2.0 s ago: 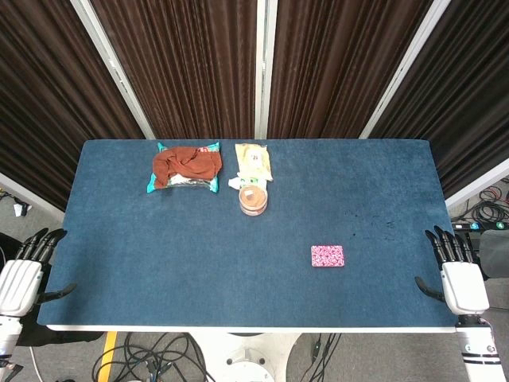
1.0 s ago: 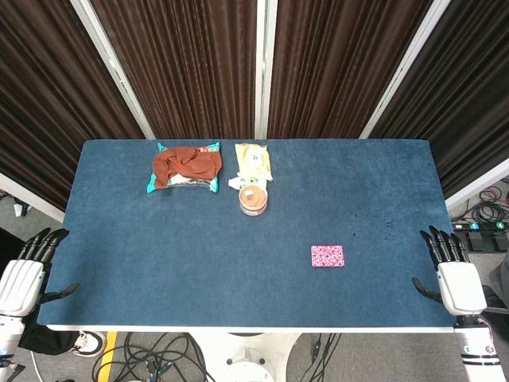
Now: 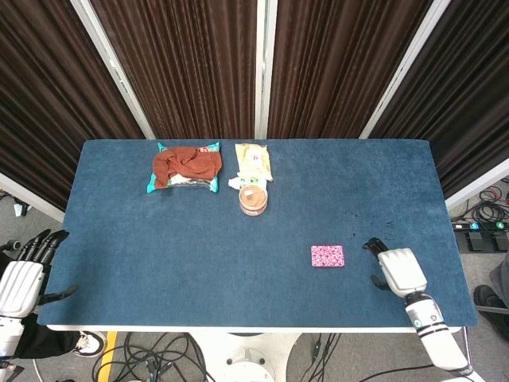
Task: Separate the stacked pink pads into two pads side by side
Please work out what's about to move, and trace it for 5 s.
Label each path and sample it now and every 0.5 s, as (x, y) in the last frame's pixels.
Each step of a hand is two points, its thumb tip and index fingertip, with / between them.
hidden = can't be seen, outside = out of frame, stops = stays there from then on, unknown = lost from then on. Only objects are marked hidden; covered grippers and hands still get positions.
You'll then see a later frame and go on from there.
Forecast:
pink patterned pad: (328, 255) (328, 255) (328, 255) (328, 255) (328, 255) (328, 255) (328, 255) (329, 253) (334, 248) (355, 243) (375, 244)
right robot hand: (371, 276)/(363, 247) (346, 271)/(336, 239) (334, 269)/(324, 238) (330, 269)/(320, 239) (328, 269)/(318, 241) (329, 268)/(319, 241) (330, 266)/(321, 242) (332, 264)/(323, 239) (336, 259)/(328, 235) (358, 255)/(351, 229) (377, 256)/(374, 230)

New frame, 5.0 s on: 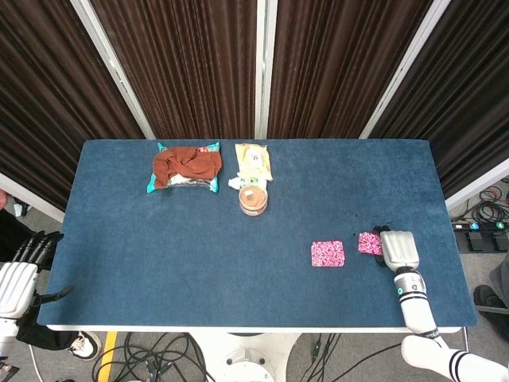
pink patterned pad: (328, 253) (328, 253) (328, 253) (328, 253) (328, 253) (328, 253) (328, 255) (328, 256) (327, 255) (325, 251) (319, 243)
left robot hand: (73, 287)/(64, 235) (73, 287)/(63, 235) (72, 286)/(62, 234) (68, 285)/(58, 233) (67, 285)/(56, 233) (66, 285)/(56, 233) stops
right robot hand: (377, 256)/(374, 230) (375, 260)/(370, 220) (356, 259)/(348, 219) (340, 270)/(325, 236) (334, 269)/(322, 235) (332, 267)/(321, 237) (331, 267)/(320, 240) (330, 267)/(320, 240) (331, 267)/(321, 240) (328, 262)/(318, 235) (321, 254)/(311, 227)

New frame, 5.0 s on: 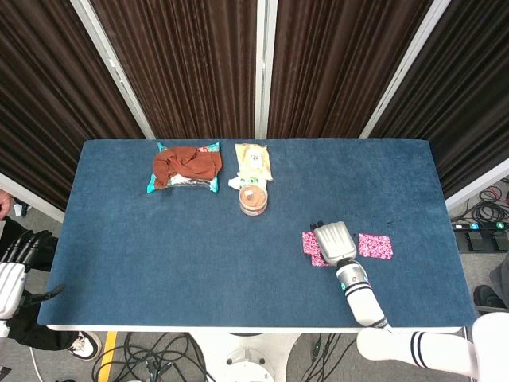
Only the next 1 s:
pink patterned pad: (319, 243) (300, 233) (296, 234)
right robot hand: (321, 254)/(311, 227) (303, 244)/(291, 216) (301, 247)/(284, 210)

